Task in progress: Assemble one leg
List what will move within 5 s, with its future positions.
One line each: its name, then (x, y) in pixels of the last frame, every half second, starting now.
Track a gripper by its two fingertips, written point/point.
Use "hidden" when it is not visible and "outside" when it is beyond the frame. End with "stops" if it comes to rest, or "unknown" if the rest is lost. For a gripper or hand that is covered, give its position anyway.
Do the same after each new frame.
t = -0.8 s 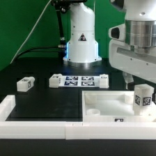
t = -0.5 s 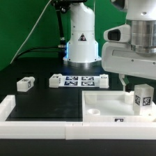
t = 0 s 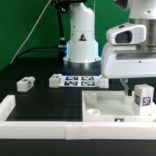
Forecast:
gripper: (132, 94)/outside (134, 96)/outside (139, 95)/(151, 94) (137, 93)/(150, 96) (140, 92)/(148, 97) (137, 91)/(152, 99) (134, 92)/outside (133, 95)/outside (131, 98)/(155, 93) (138, 97)/(149, 95) (137, 96)/(150, 96)

